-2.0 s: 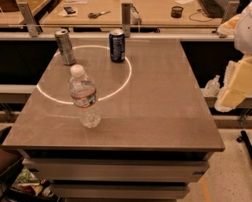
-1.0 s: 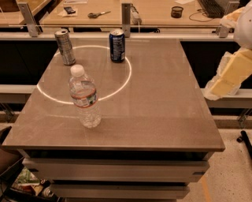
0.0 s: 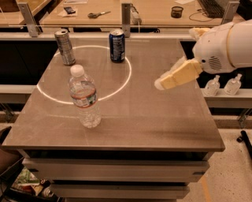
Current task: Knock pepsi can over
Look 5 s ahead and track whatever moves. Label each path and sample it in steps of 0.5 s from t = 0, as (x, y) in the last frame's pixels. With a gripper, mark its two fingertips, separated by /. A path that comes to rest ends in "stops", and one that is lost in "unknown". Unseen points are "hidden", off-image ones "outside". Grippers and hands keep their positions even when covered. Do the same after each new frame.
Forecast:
robot gripper with yellow fingers: (157, 85)/(191, 32) (145, 72)/(184, 28) (141, 61)/(181, 22) (136, 54)/(175, 20) (126, 51)/(162, 22) (116, 49)/(150, 23) (111, 49)/(143, 27) (110, 51)/(140, 28) (108, 51)/(135, 31) (106, 52)/(130, 35) (108, 50)/(117, 39)

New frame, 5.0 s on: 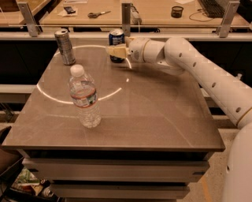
blue pepsi can: (117, 46) (114, 47) (113, 47) (114, 47) (117, 47) (126, 47) (133, 46) (137, 38) (137, 28) (139, 29) (139, 36)
robot gripper with yellow fingers: (108, 50)/(117, 39) (107, 49)/(110, 43) (107, 49)/(110, 43) (108, 49)/(110, 43) (110, 49)/(113, 43) (119, 49)/(122, 42) (127, 48)/(129, 42) (130, 41)/(132, 35) (130, 32)/(132, 27) (132, 33)/(133, 28) (133, 41)/(134, 35)

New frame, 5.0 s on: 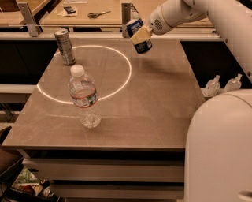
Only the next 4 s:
blue pepsi can: (139, 36) (138, 41) (136, 45) (134, 49) (130, 52) (127, 54) (126, 55) (127, 53) (129, 50)
robot gripper with yellow fingers: (133, 41)/(134, 35) (132, 46)/(134, 39) (130, 52)/(133, 44) (128, 56)/(132, 48) (125, 59)/(130, 50) (122, 62)/(128, 53) (121, 63)/(127, 54) (119, 66)/(130, 49) (116, 70)/(132, 44)

